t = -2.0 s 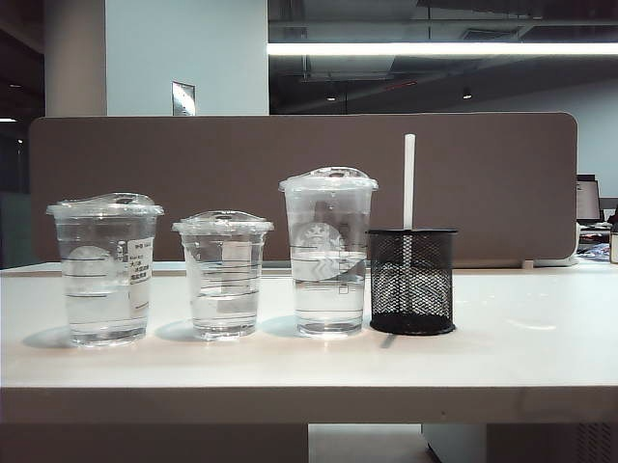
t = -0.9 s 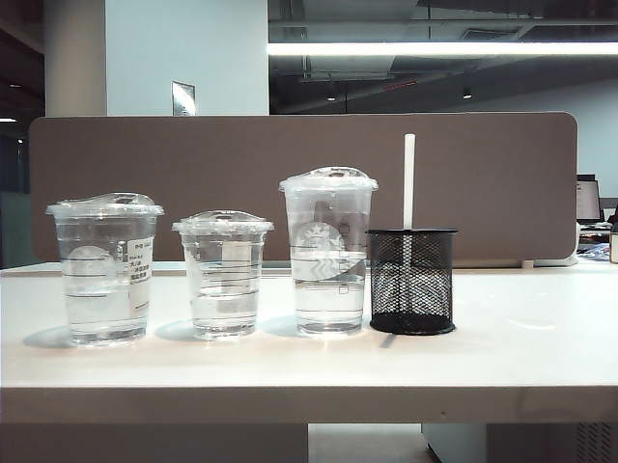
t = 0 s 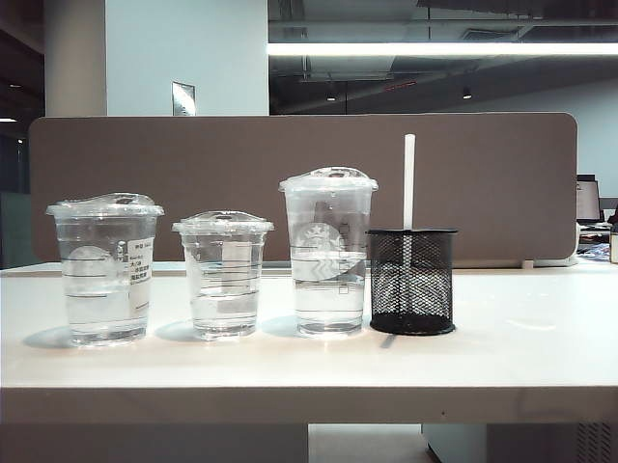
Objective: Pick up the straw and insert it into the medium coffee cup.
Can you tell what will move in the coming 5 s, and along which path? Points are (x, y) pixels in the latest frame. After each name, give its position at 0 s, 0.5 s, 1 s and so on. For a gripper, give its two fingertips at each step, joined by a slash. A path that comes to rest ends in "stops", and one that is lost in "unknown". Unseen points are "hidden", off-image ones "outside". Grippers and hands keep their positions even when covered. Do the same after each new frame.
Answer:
robot's right gripper: outside outside outside outside outside outside (524, 76)/(524, 76) (547, 186)/(547, 186) (486, 215)/(507, 218) (424, 213)/(462, 219) (398, 204)/(434, 208)

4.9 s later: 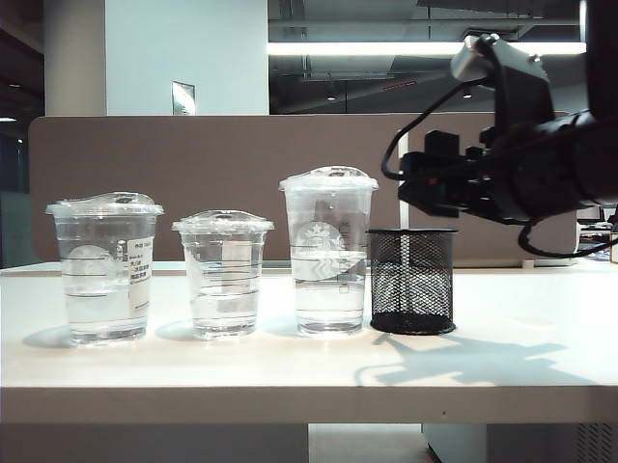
white straw: (405, 228) (400, 225) (398, 208) (399, 81) (323, 34) (206, 46) (116, 70) (120, 96) (131, 58) (137, 73) (139, 85)
robot's right gripper: (403, 195)/(439, 200) (390, 211)/(406, 213) (396, 202)/(401, 203) (413, 78)/(419, 78) outside outside (119, 18)/(126, 20) (127, 54)/(134, 56) (137, 40)/(144, 43) (143, 35)/(150, 37) (143, 42)/(150, 44)

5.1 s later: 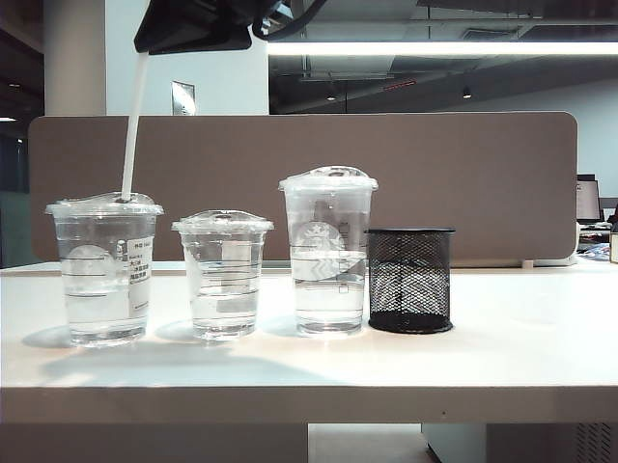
white straw: (139, 86) (129, 155) (121, 227) stops
robot's left gripper: outside outside outside outside (7, 81)/(7, 81) (19, 164)/(19, 164) outside outside outside stops
robot's right gripper: (143, 45)/(150, 47) (126, 116)/(144, 119) (98, 64)/(179, 80) outside outside outside (548, 107)/(549, 107) (549, 110)/(549, 110) (549, 110)/(549, 110) (549, 110)/(549, 110) (607, 137)/(608, 137)

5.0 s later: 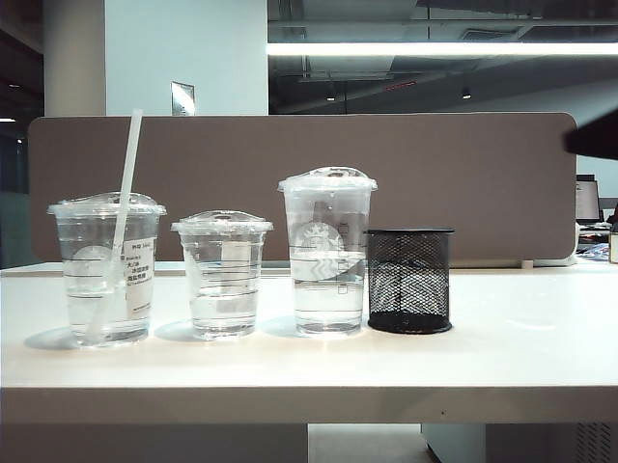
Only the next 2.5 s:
robot's right gripper: (594, 131)/(594, 131) outside outside outside stops

